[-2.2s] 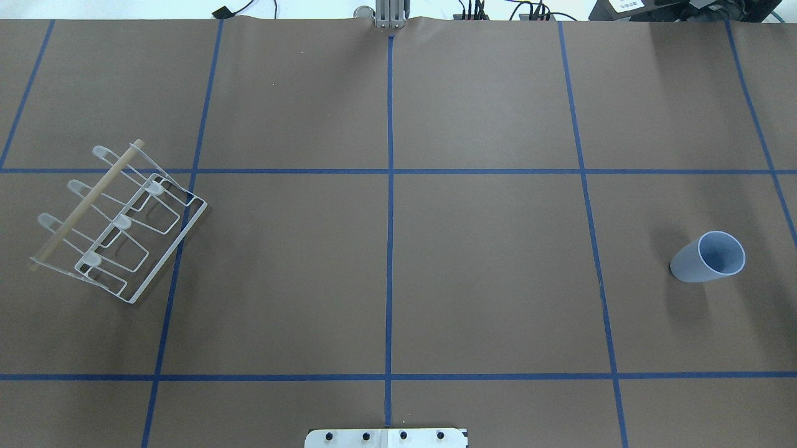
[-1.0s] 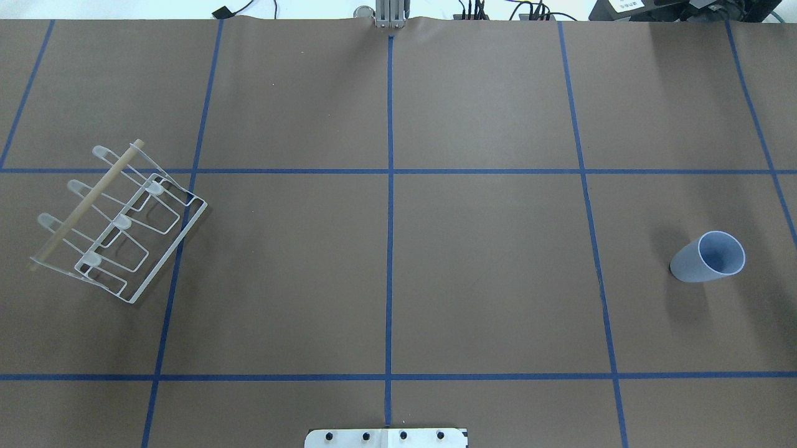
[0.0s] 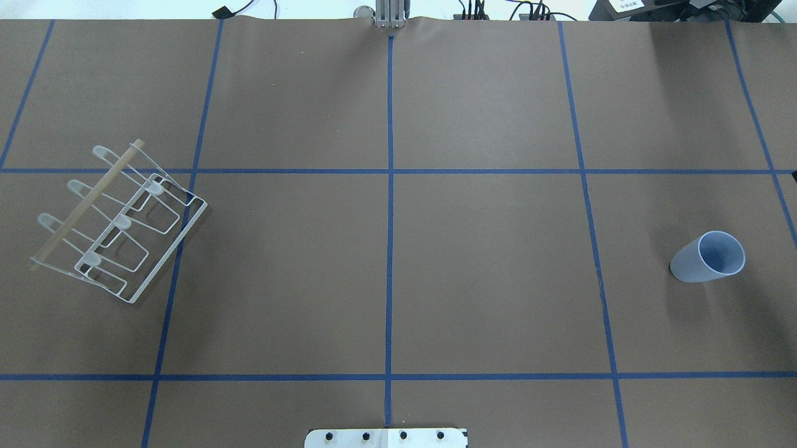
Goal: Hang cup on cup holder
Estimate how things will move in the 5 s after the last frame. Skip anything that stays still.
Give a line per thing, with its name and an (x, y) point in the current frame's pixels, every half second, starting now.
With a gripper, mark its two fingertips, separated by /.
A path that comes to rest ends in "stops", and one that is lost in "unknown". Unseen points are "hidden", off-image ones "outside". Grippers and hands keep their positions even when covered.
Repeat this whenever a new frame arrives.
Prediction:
light blue cup: (707, 256) (707, 256) (707, 256) (707, 256) (703, 255) (694, 251) (660, 211) (603, 153) (554, 130) (506, 142) (487, 156)
robot's left gripper: outside outside outside outside outside outside outside outside outside/(25, 102) (117, 108)/(131, 68) (250, 120)/(258, 60)
robot's right gripper: outside (761, 227)/outside (736, 242)/(769, 227) (725, 251)/(757, 235) (725, 254)/(742, 246) (723, 248)/(724, 247) (687, 207)/(689, 207) (628, 148)/(629, 148) (587, 137)/(588, 138) (535, 158)/(536, 160) (513, 172)/(513, 173)

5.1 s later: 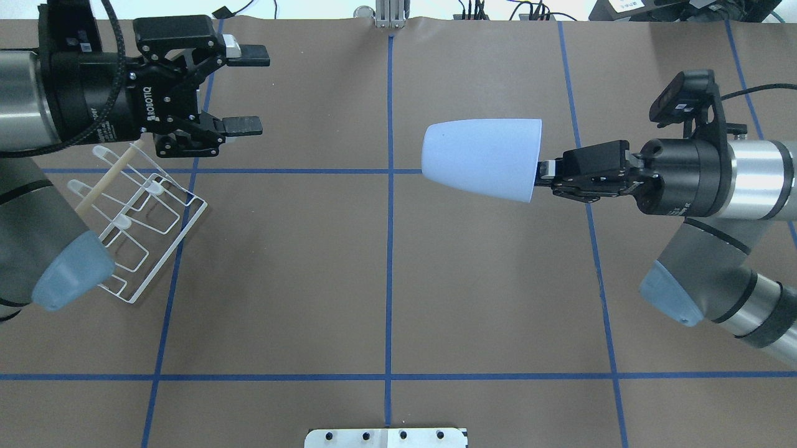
light blue cup: (484, 158) (476, 173) (463, 197) (460, 207) (458, 214) (456, 217) (456, 220) (455, 223) (448, 232) (418, 214) (326, 155)
robot's left gripper: (260, 122)/(267, 59) (322, 138)/(325, 64) (356, 169)/(360, 95) (372, 197)/(380, 126) (395, 224)/(408, 155) (407, 236)/(421, 173) (413, 243)/(427, 185) (417, 243)/(430, 193) (410, 250)/(422, 201) (382, 233)/(395, 187) (295, 164)/(319, 127)
robot's right gripper: (510, 173)/(510, 175) (496, 190)/(495, 191) (482, 214)/(481, 215) (478, 224)/(477, 225) (477, 228)/(476, 229) (476, 231)/(475, 232) (475, 231)/(474, 232) (478, 226)/(470, 235) (511, 223)/(488, 243) (567, 160)/(556, 181) (651, 107)/(665, 114)

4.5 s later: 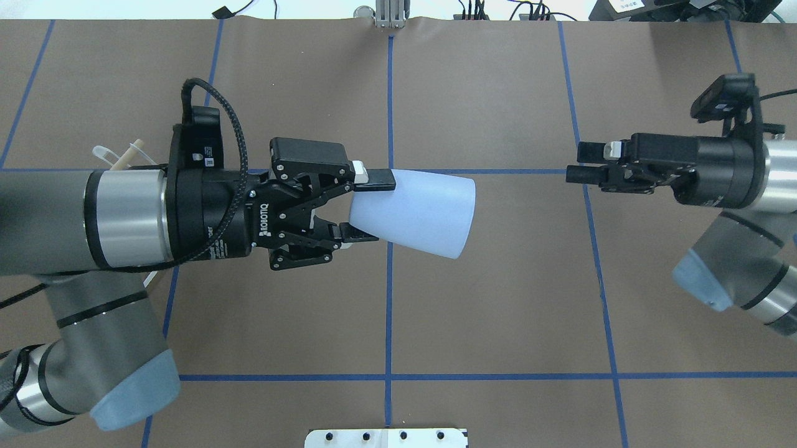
light blue cup: (416, 213) (321, 152) (227, 134) (161, 149) (143, 154) (137, 160) (136, 167) (143, 179) (152, 188) (164, 199) (173, 205)
robot's left gripper: (378, 229)/(391, 183) (289, 160)/(313, 124) (190, 126)/(224, 100) (123, 136)/(168, 126) (104, 138)/(153, 137) (93, 138)/(143, 141) (103, 149)/(151, 153) (114, 161)/(160, 165) (126, 170)/(170, 175) (120, 174)/(173, 180) (74, 153)/(137, 165)
robot's right gripper: (571, 155)/(562, 175) (657, 104)/(672, 111) (738, 103)/(769, 95) outside outside outside outside outside outside outside outside

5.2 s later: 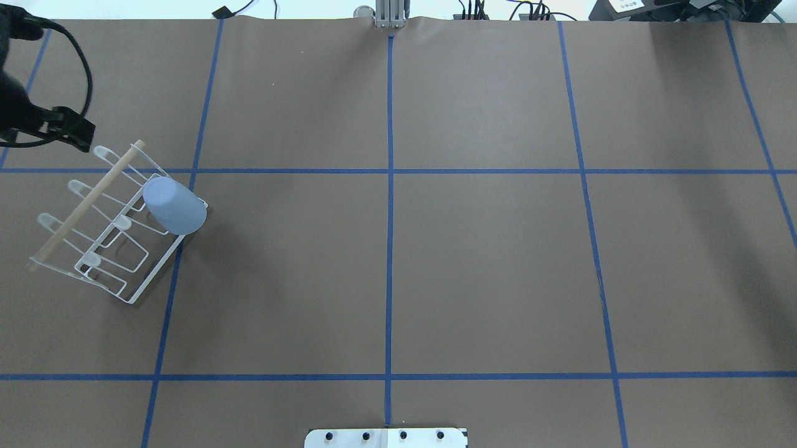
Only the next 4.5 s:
robot's left gripper: (19, 136)/(85, 146) outside outside outside outside stops

